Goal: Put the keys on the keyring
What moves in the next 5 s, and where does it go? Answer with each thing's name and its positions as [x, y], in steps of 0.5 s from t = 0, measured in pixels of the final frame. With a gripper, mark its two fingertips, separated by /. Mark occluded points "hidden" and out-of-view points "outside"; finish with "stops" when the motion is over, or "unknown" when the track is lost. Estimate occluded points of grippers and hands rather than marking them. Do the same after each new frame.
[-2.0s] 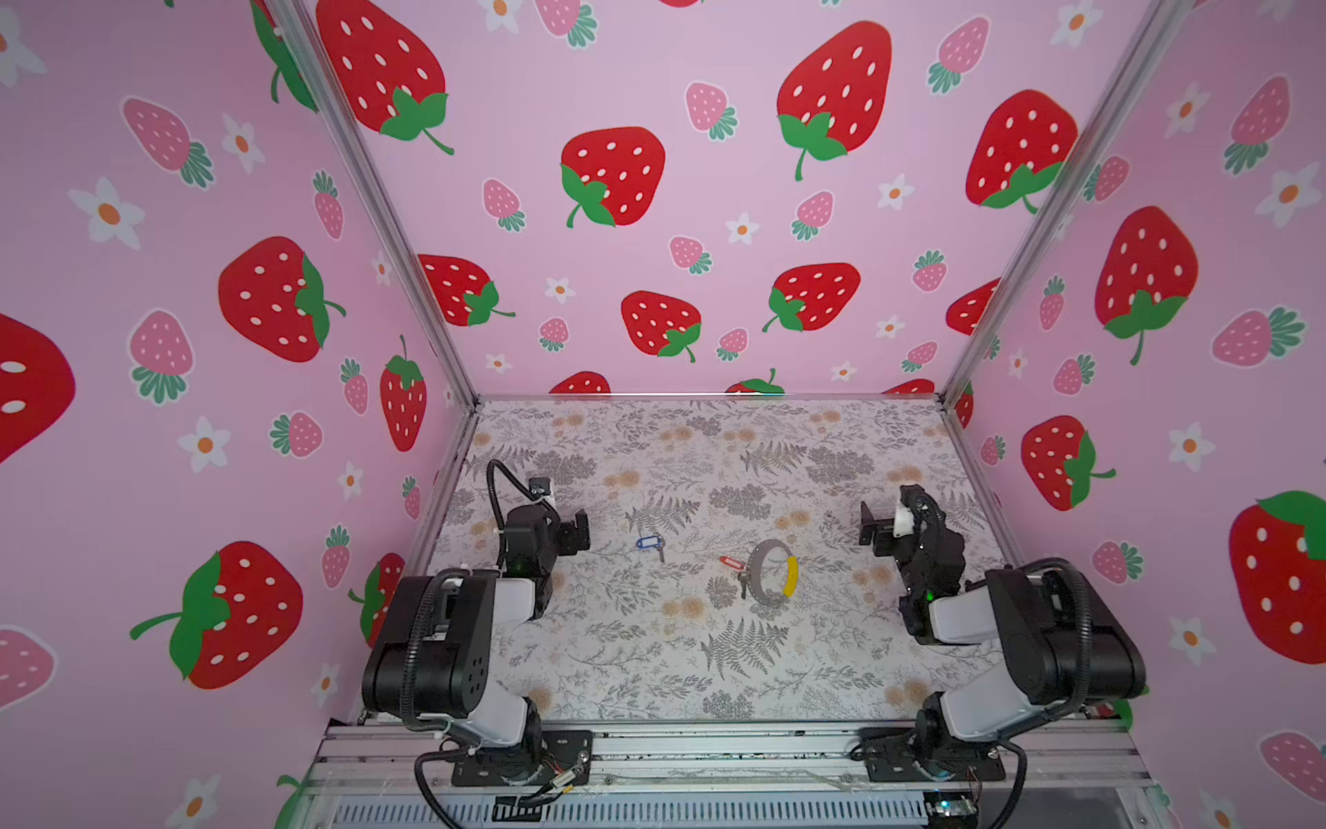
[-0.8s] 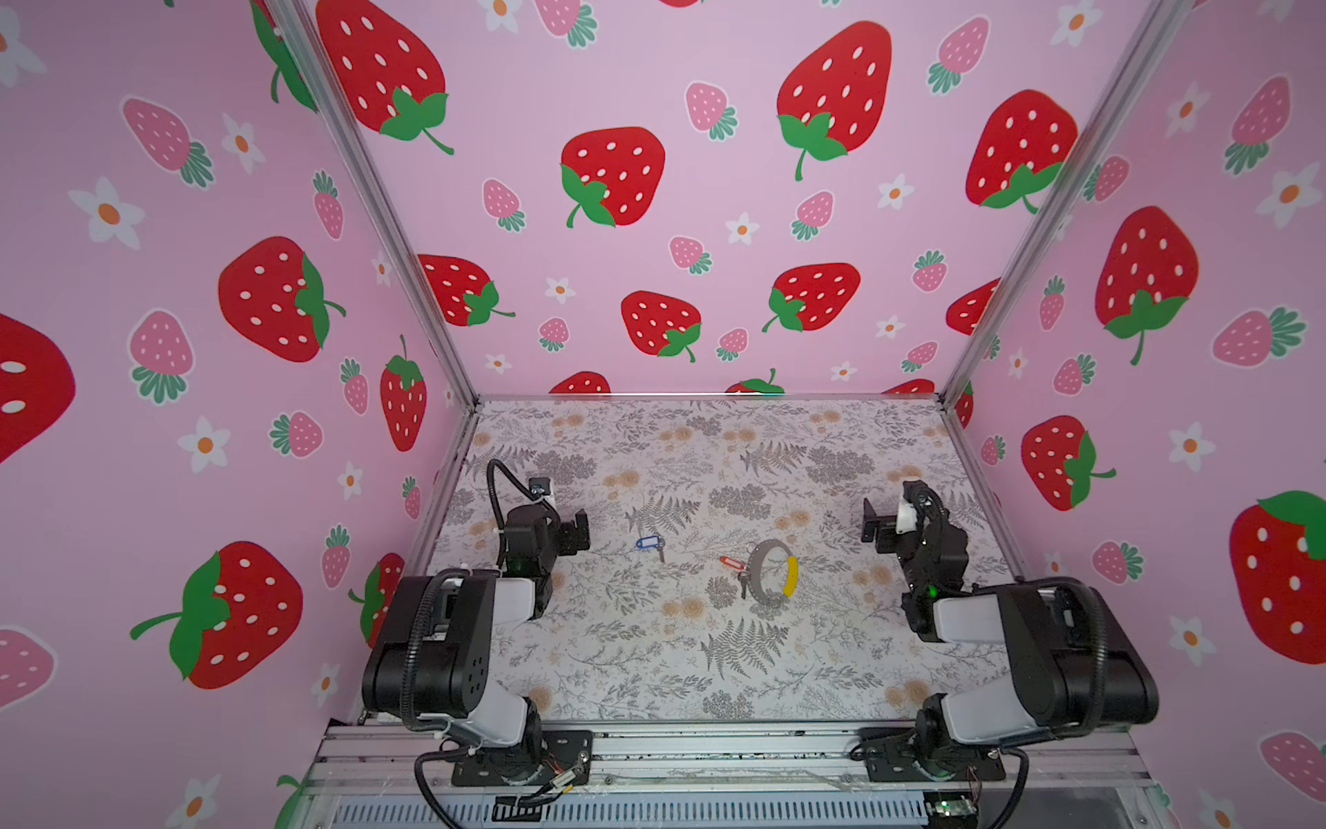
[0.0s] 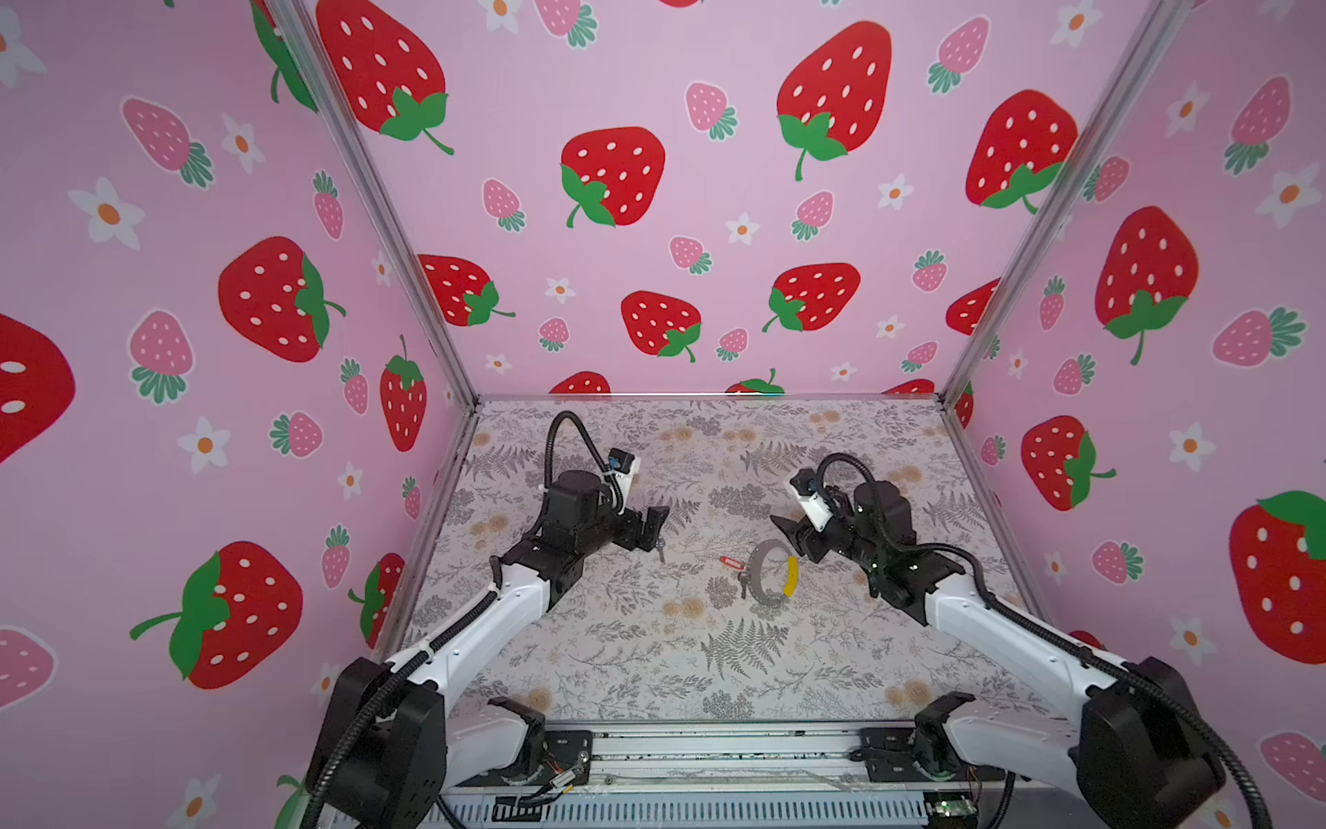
robot's left gripper: [621, 492]/[665, 510] [651, 510]/[692, 537] [651, 508]/[687, 534] [652, 510]/[684, 533] [653, 514]/[683, 536] [653, 514]/[683, 536] [654, 515]/[682, 537] [655, 517]/[683, 537] [655, 516]/[683, 537] [656, 517]/[683, 537] [676, 511]/[699, 533]
robot's right gripper: [774, 516]/[797, 495] [766, 572]/[778, 550] [761, 567]/[770, 548] [757, 538]/[761, 521] [752, 546]/[753, 533] [756, 534]/[758, 521] [751, 554]/[751, 541] [748, 554]/[748, 543] [746, 551]/[746, 548] [746, 547]/[746, 547] [748, 531]/[748, 531]

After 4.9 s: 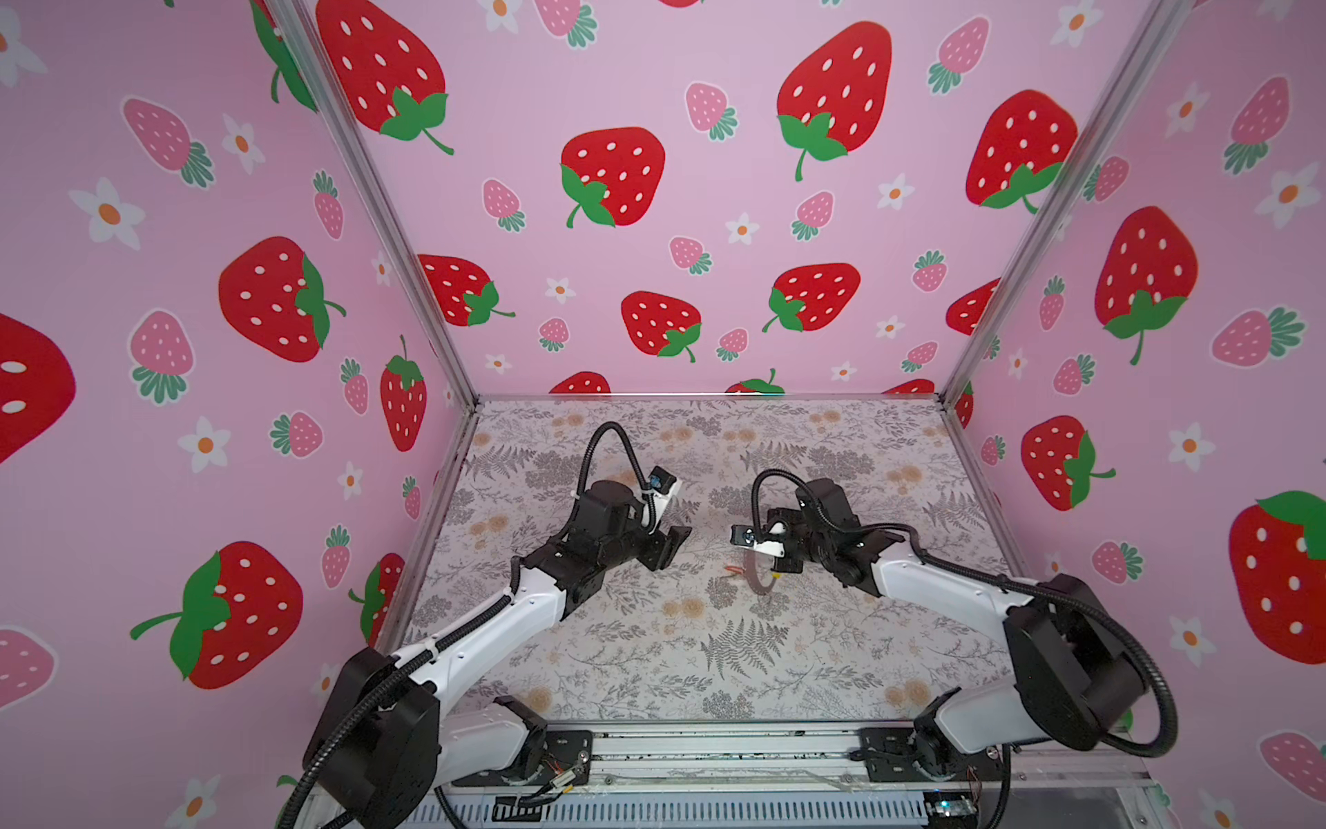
large metal keyring with yellow sleeve: [762, 564] [744, 544] [735, 534] [738, 528] stops
robot's left gripper: [663, 510]/[689, 530] [697, 509]/[714, 536] [709, 503]/[721, 530] [716, 503]/[724, 524] [724, 508]/[730, 525] [728, 513]/[732, 523] [731, 519]/[731, 520] [739, 521]/[739, 521] stops
robot's right gripper: [747, 537]/[747, 537] [742, 514]/[742, 514] [734, 513]/[734, 513] [734, 512]/[734, 512] [734, 513]/[734, 513] [734, 514]/[734, 514] [733, 519]/[735, 505] [749, 527]/[753, 510] stops

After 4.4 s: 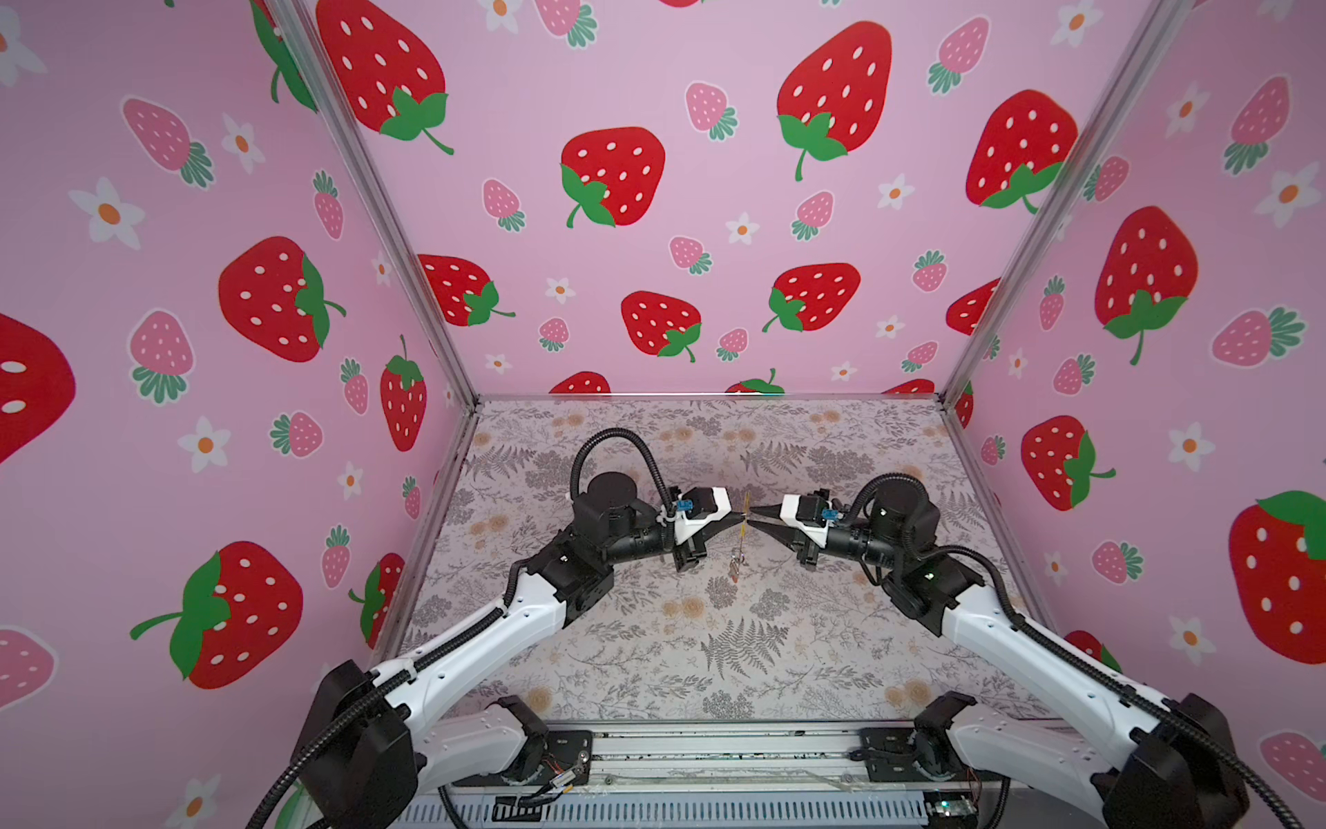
robot's left gripper: [741, 516]/[741, 516] [741, 516]/[741, 517] [741, 516]/[741, 516] [741, 517]/[741, 518] [740, 520]/[740, 520] [725, 499]/[735, 526] [725, 486]/[732, 510] [733, 487]/[737, 508] [736, 492]/[739, 507] [741, 499]/[742, 508] [741, 502]/[741, 503]

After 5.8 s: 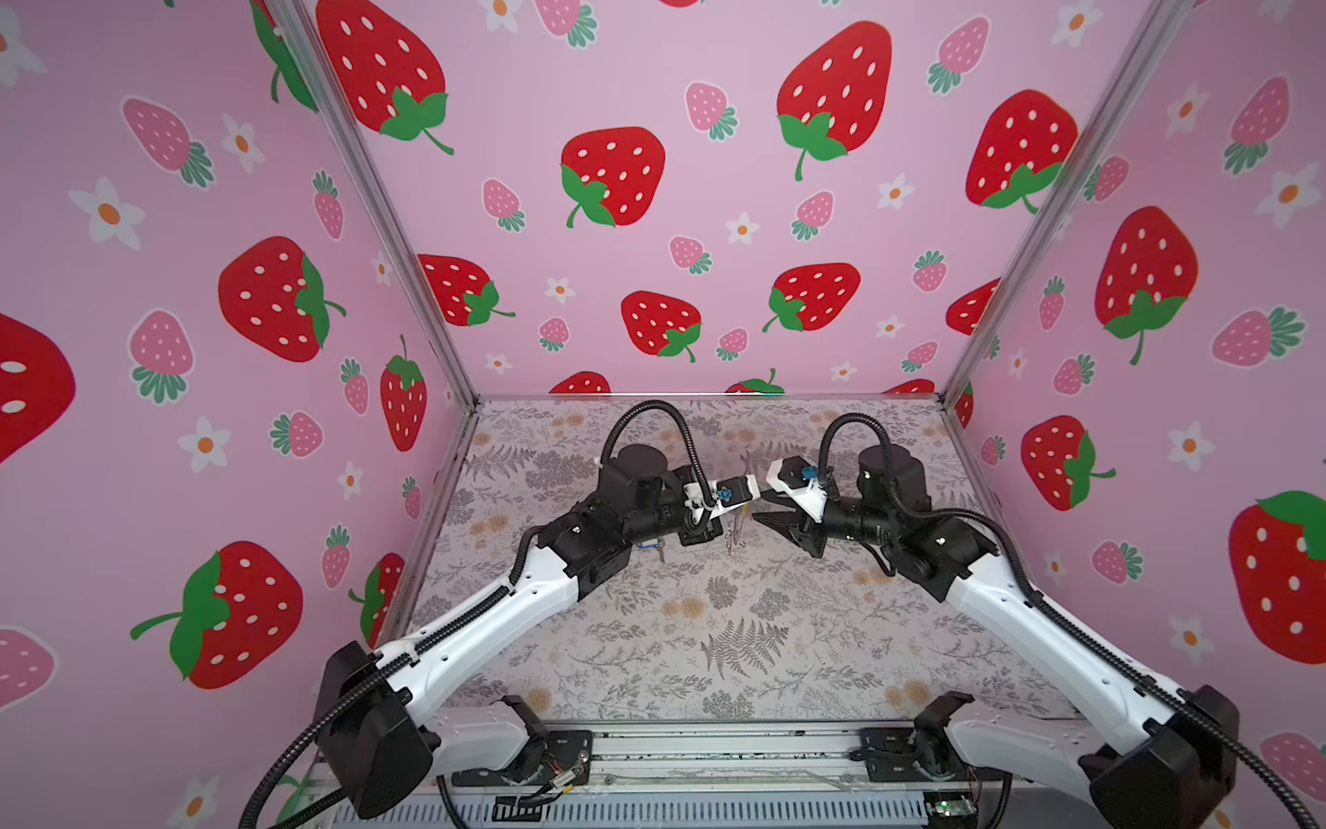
key with red tag: [731, 545] [742, 547] [746, 549] [746, 552] [752, 558] [736, 558] [742, 549] [742, 522] [747, 537] [758, 542] [756, 551]

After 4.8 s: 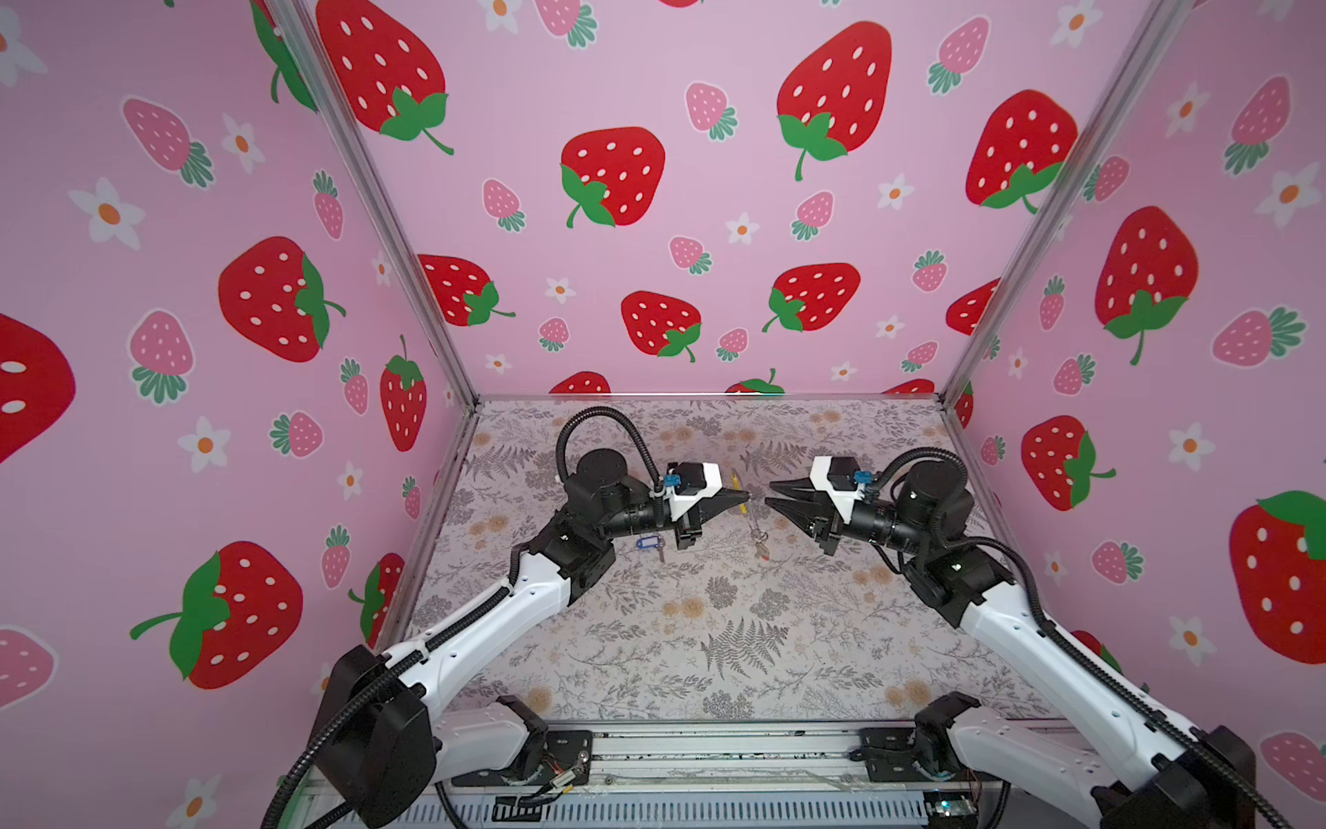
key with red tag: [762, 549] [744, 553] [762, 552] [746, 558] [738, 563] [747, 542] [744, 535] [746, 531] [741, 531] [733, 529] [729, 535]
robot's left gripper: [747, 496]/[747, 496] [748, 498]/[748, 499] [750, 498]/[750, 499] [750, 499]/[750, 499] [748, 494]/[750, 502] [732, 471]/[740, 491] [733, 476]/[741, 493] [731, 472]/[738, 488] [740, 475]/[747, 488] stops

